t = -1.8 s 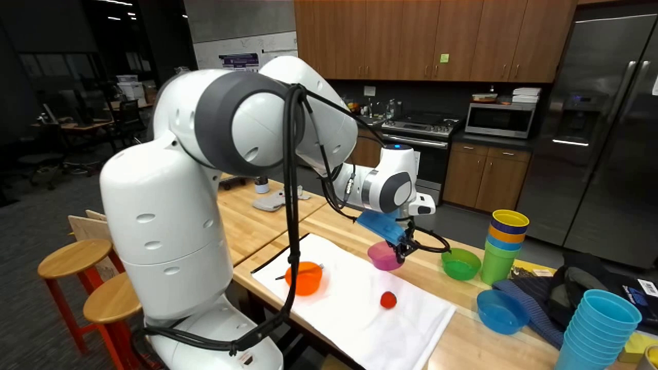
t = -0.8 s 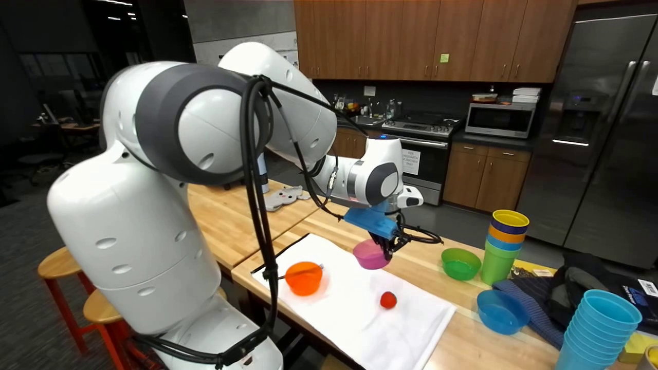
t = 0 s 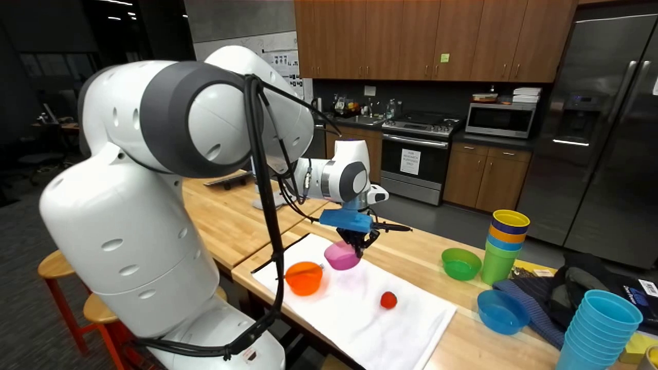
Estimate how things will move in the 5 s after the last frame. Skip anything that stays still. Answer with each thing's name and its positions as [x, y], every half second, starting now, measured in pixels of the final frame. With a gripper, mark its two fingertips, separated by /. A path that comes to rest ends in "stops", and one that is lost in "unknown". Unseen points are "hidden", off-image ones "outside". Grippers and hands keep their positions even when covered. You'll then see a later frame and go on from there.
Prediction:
pink plastic bowl: [342, 256] [327, 250] [313, 249] [302, 254] [295, 264] [295, 269] [301, 270] stops
gripper: [360, 257]/[359, 257] [352, 251]/[351, 251] [327, 253]/[326, 252] [323, 258]/[322, 257] [312, 270]/[311, 270] [311, 276]/[311, 275] [320, 275]/[320, 275] stops

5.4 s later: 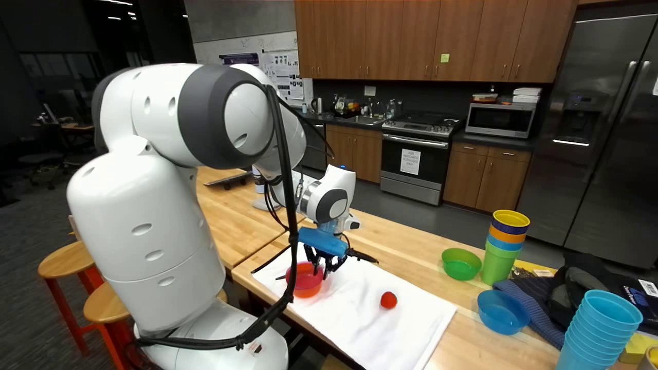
pink plastic bowl: [304, 276] [305, 277] [305, 277] [305, 277] [306, 276] [309, 273] [322, 261] [335, 250] [340, 250] [345, 250] [347, 256]
orange plastic bowl: [304, 281] [304, 281] [304, 281] [304, 281] [306, 279] [309, 276] [322, 263] [335, 251] [340, 251] [345, 251] [347, 258]
gripper: [325, 279]/[316, 275] [327, 279]/[314, 274] [332, 283]/[308, 272] [329, 287]/[312, 280] [323, 285]/[321, 284] [325, 282]/[324, 281] [330, 272]/[328, 271] [353, 259]/[352, 258] [362, 256]/[361, 255] [355, 262]/[354, 261] [357, 265]/[354, 261]

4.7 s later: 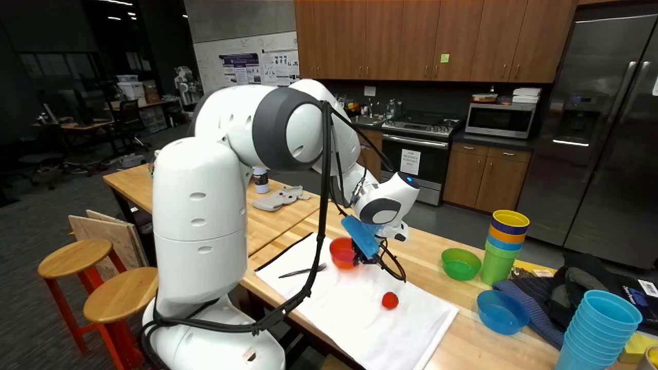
gripper: [355, 265]/[354, 263] [357, 265]/[354, 261] [354, 277]/[344, 265] [366, 268]/[351, 249] [383, 258]/[361, 243] [408, 259]/[378, 248] [407, 259]/[377, 248] [430, 245]/[396, 247] [443, 227]/[412, 236] [447, 211]/[419, 224] [444, 214]/[417, 228]

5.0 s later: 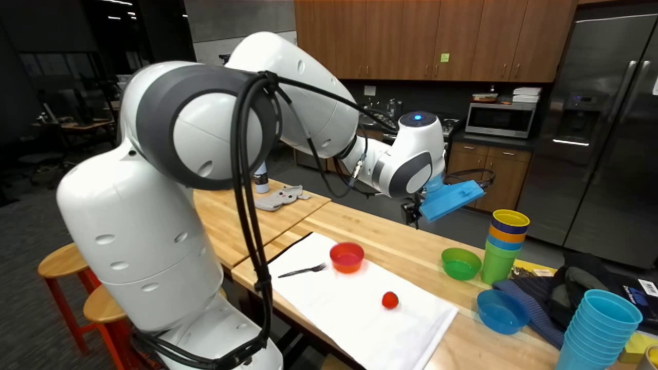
gripper: [444, 214]/[417, 228] [456, 223]/[432, 240] [455, 216]/[434, 234] [460, 228]/[439, 246] [468, 236]/[449, 254] [464, 236]/[448, 255] [457, 241]/[442, 260] [452, 249]/[437, 267] [446, 255]/[431, 272] [452, 258]/[435, 275] [454, 263]/[435, 278]

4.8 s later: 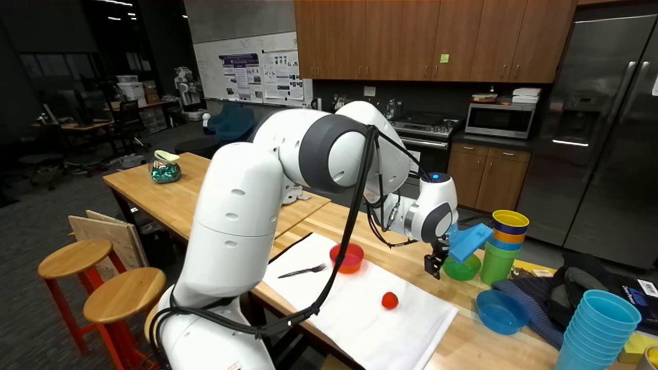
green plastic bowl: [461, 264] [461, 265] [460, 265] [455, 268] [449, 250] [440, 230] [419, 223] [394, 228] [375, 234] [362, 238] [357, 240]
gripper: [456, 261]/[438, 277] [450, 264]/[431, 278] [448, 268]/[433, 278] [442, 272]/[439, 273] [437, 258]/[437, 259] [429, 235]/[428, 236] [410, 228]/[410, 229] [388, 236]/[388, 237] [368, 246]/[368, 246] [361, 244]/[361, 245] [358, 246]/[358, 247]

